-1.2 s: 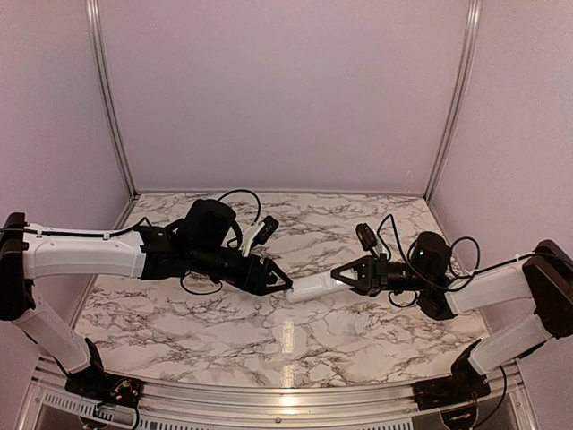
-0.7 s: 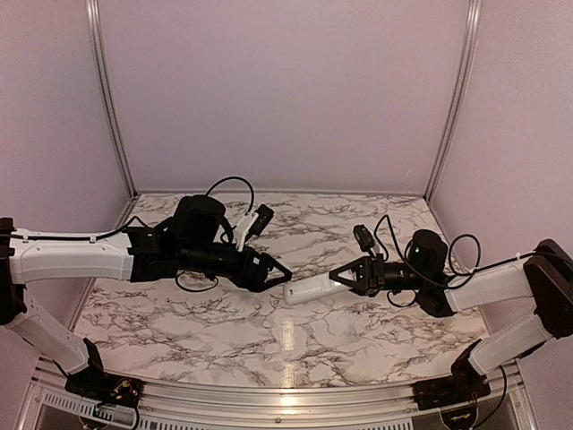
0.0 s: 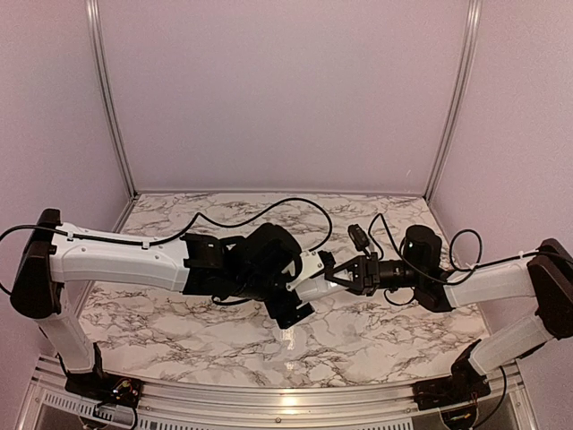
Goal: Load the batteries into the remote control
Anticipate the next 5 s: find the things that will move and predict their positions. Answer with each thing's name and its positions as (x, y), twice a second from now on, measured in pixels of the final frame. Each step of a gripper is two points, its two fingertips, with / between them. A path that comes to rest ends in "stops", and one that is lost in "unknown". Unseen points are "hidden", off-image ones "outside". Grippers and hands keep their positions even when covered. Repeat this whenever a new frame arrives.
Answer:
white remote control: (319, 286) (318, 284) (315, 263) (301, 226) (298, 220) (295, 215) (300, 209) (307, 222) (303, 263) (307, 293) (308, 302)
robot's left gripper: (294, 274)/(312, 312) (298, 288)/(306, 307) (301, 274)/(309, 291) (301, 241)/(305, 258) (304, 236)/(305, 252) (303, 234)/(305, 250) (295, 226)/(303, 255) (250, 214)/(268, 234) (200, 222)/(228, 220) (191, 231)/(220, 227) (188, 237)/(216, 233)
robot's right gripper: (325, 276)/(325, 279) (324, 273)/(324, 277) (337, 235)/(334, 240) (350, 215)/(340, 196) (322, 209)/(308, 182) (296, 205)/(287, 186) (294, 203)/(288, 192) (302, 199)/(305, 193) (290, 254)/(300, 247) (293, 300)/(303, 290) (291, 301)/(301, 291)

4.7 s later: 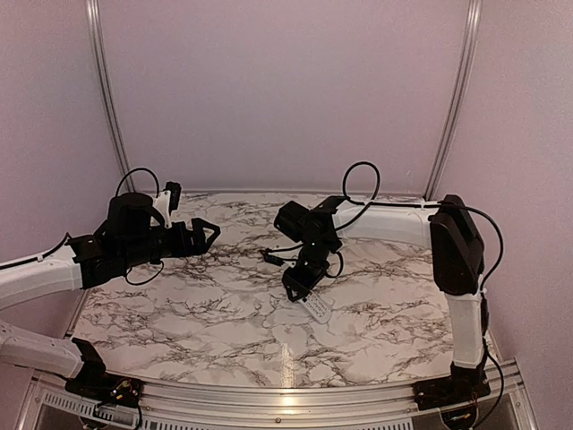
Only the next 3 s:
white remote control: (310, 302) (307, 302) (305, 302) (302, 301) (297, 300) stops
robot's left gripper: (190, 234)/(219, 230) (187, 239)/(215, 236) (182, 243)/(210, 240) (181, 243)/(209, 240) (185, 248)/(213, 247) (186, 227)/(217, 226) (184, 206)/(217, 203)
robot's right gripper: (293, 300)/(302, 290) (290, 302)/(300, 291) (289, 303)/(298, 293) (283, 303)/(293, 293) (271, 302)/(288, 286) (284, 267)/(307, 249) (344, 225)/(371, 216)

